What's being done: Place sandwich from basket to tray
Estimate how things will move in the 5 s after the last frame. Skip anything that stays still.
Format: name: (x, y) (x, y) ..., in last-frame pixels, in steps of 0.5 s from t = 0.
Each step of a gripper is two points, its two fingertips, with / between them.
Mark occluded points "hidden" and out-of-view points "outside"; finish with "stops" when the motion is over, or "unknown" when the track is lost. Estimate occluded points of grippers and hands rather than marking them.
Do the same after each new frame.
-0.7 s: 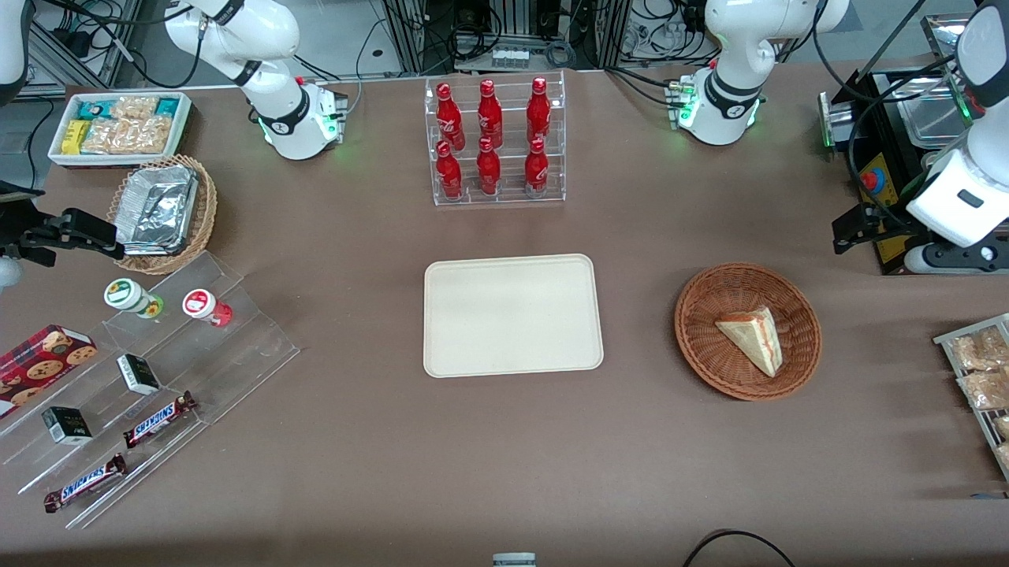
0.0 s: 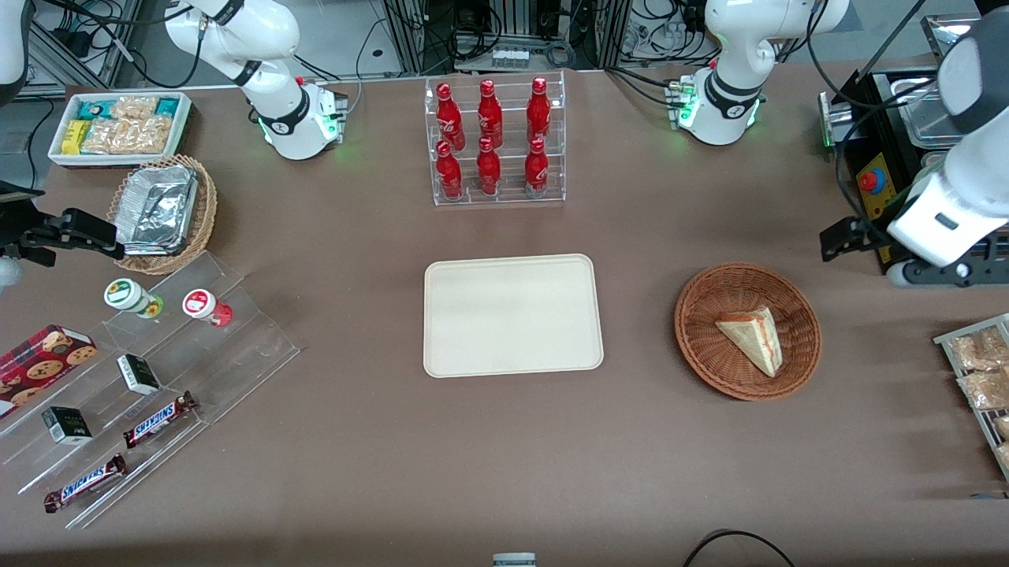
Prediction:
triangular sandwich: (754, 337) (754, 337) (754, 337) (754, 337) (754, 337) (754, 337) (760, 327) (715, 319) (607, 328) (527, 325) (507, 323)
gripper: (825, 257)/(887, 255) (789, 305)/(835, 288) (760, 317)/(797, 294) (746, 324)/(781, 302) (738, 331)/(772, 310) (743, 333)/(765, 319) (759, 321)/(769, 314) (726, 294)/(734, 291) (597, 305)/(606, 304) (516, 305)/(524, 305) (503, 306)/(510, 306)

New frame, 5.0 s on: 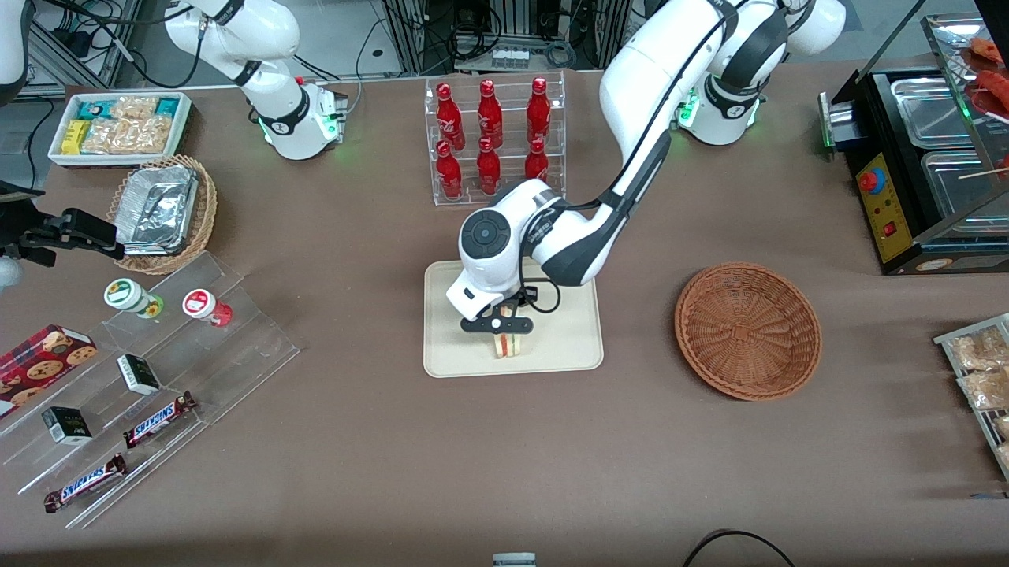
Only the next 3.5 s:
gripper: (502, 307)/(509, 307) (501, 304)/(510, 305) (487, 302)/(522, 301) (550, 305)/(602, 292) (661, 295)/(716, 276) (756, 269)/(816, 255) (788, 247)/(850, 241) (803, 229)/(865, 226)

